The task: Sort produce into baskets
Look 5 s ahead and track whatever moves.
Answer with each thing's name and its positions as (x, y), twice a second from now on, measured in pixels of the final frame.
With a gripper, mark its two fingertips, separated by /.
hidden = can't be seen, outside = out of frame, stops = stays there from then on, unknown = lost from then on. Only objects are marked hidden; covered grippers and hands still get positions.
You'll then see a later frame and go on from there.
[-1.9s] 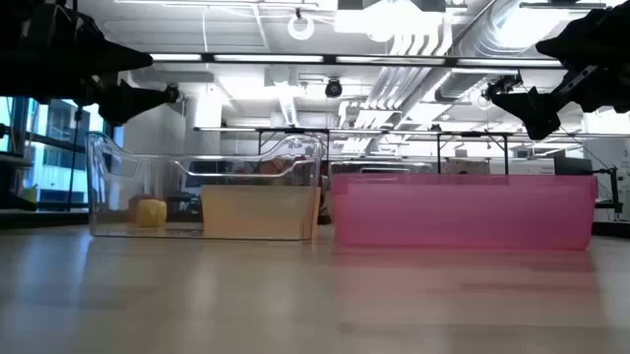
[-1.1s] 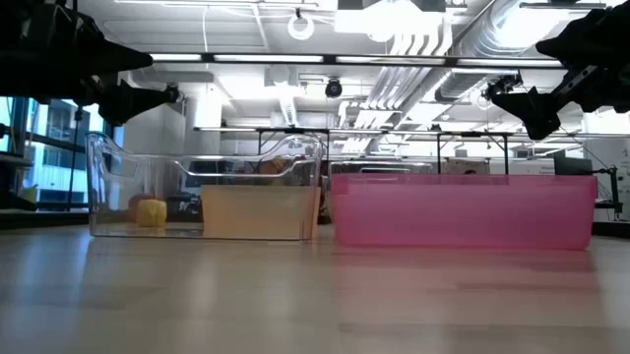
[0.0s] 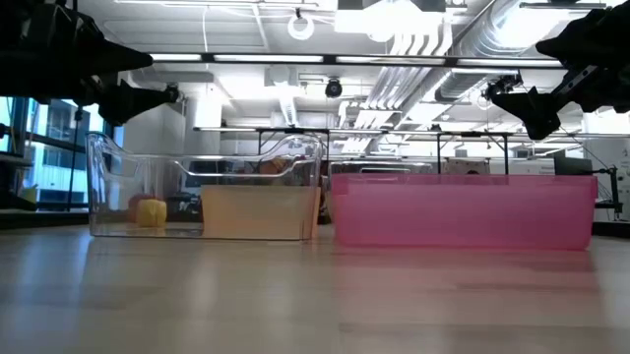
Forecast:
robot's left gripper: (171, 98)/(154, 65) (171, 98)/(154, 65) (171, 98)/(154, 65) (171, 98)/(154, 65) (171, 98)/(154, 65) (171, 98)/(154, 65) (171, 79)/(151, 34) (157, 2)/outside outside outside outside

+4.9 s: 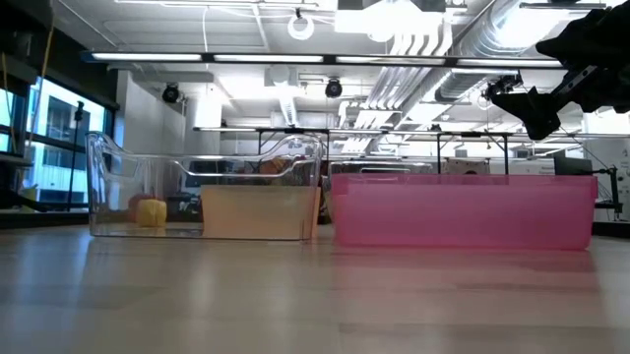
large red bell pepper: hidden hidden hidden (174, 27) (205, 89) (204, 107) (209, 135) (218, 169) (227, 203) stops
robot's left gripper: outside outside outside (162, 34)/(197, 8) (215, 118)/(238, 101) (215, 132)/(227, 102) (210, 133)/(225, 99) (245, 74)/(264, 27) (248, 53)/(267, 17) (257, 70)/(268, 31) (256, 53)/(265, 10)
robot's right gripper: (534, 55)/(494, 100) (534, 54)/(494, 100) (534, 54)/(494, 100) (534, 55)/(494, 100) (534, 54)/(494, 100) (534, 55)/(494, 100) (534, 55)/(494, 100) outside/(487, 51) (493, 5)/(506, 38) (515, 94)/(551, 118) (504, 124)/(523, 154)

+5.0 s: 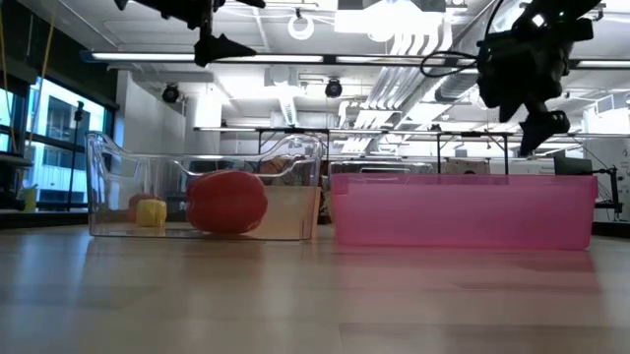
large red bell pepper: (226, 202) (225, 202) (228, 202) (228, 203) (228, 203) (228, 203) (228, 203) (228, 203) (228, 203) (217, 202) (203, 202)
small lobed red bell pepper: hidden hidden hidden hidden hidden hidden (468, 135) (348, 80) (298, 70) (291, 131) (285, 208)
pink plastic bin: (464, 211) (464, 211) (464, 211) (464, 211) (464, 211) (458, 211) (450, 210) stops
robot's left gripper: (256, 53)/(265, 10) (256, 52)/(265, 8) (255, 46)/(261, 4) (253, 48)/(261, 9) (253, 48)/(261, 10) (252, 49)/(261, 11) (252, 49)/(261, 10) (247, 42)/outside (247, 36)/outside (247, 37)/outside (167, 129)/(199, 127)
robot's right gripper: (504, 124)/(523, 154) (538, 153)/(536, 175) (547, 169)/(526, 186) (571, 202)/(539, 209) (553, 211)/(524, 216) (540, 214)/(525, 216) (475, 139)/(474, 140) (327, 70)/(325, 87) (293, 70)/(291, 94) (285, 66)/(288, 90) (321, 64)/(330, 82)

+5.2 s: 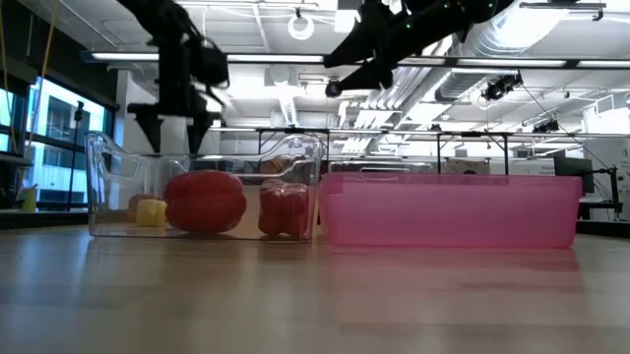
rounded red pepper: (144, 208) (144, 208) (146, 207) (145, 206) (158, 160) (206, 93) (195, 85) (171, 171) (164, 196) stops
robot's left gripper: (157, 154)/(190, 159) (138, 188)/(169, 199) (136, 196)/(165, 211) (132, 201)/(159, 216) (146, 164)/(166, 172) (218, 103)/(238, 87) (201, 96)/(224, 76) (179, 114)/(209, 95) (196, 106)/(228, 92) (206, 107)/(237, 88) (219, 98)/(246, 79)
robot's right gripper: (325, 66)/(336, 88) (337, 84)/(351, 113) (337, 74)/(348, 107) (336, 74)/(348, 106) (337, 46)/(341, 77) (365, 34)/(365, 62) (363, 35)/(364, 62) (362, 34)/(364, 62) (410, 74)/(422, 104) (443, 147)/(479, 149) (467, 206)/(503, 198)

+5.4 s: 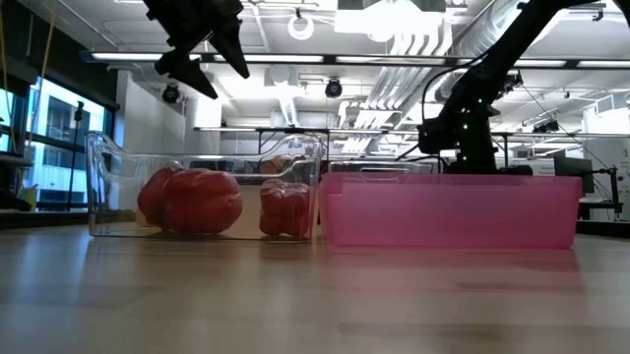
dark brown round produce: hidden hidden (467, 113) (458, 179) (442, 216) stops
robot's left gripper: (218, 98)/(247, 79) (217, 93)/(243, 78) (213, 82)/(239, 64) (215, 75)/(240, 53) (216, 74)/(242, 51) (216, 74)/(242, 51) (217, 74)/(242, 51) (216, 74)/(242, 51) (224, 66)/(248, 42) (225, 12)/outside (219, 29)/(238, 1)
robot's right gripper: (472, 229)/(506, 219) (462, 181)/(486, 180) (439, 104)/(452, 126) (439, 120)/(461, 148) (522, 54)/(523, 105) outside outside outside outside (458, 87)/(457, 93) (358, 129)/(372, 137)

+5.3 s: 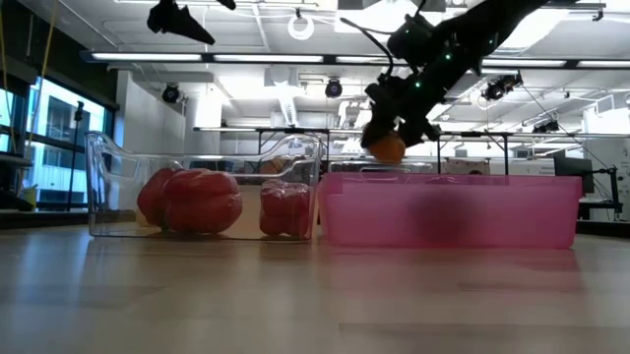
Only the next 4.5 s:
small orange fruit: (387, 148) (376, 161) hidden hidden hidden hidden hidden hidden hidden hidden
small orange fruit: hidden hidden hidden hidden hidden hidden hidden hidden (342, 89) (339, 128)
robot's left gripper: (215, 43)/(234, 11) (200, 54)/(219, 15) (118, 68)/(128, 13) outside outside outside outside (241, 44)/(272, 25) (339, 91)/(356, 78) (330, 121)/(348, 114)
robot's right gripper: (364, 148)/(381, 156) (356, 138)/(376, 156) (364, 88)/(382, 112) (400, 38)/(411, 71) (402, 34)/(411, 68) (402, 35)/(411, 69) (403, 35)/(412, 69) (399, 19)/(405, 57) outside/(398, 29) (397, 19)/(414, 46)

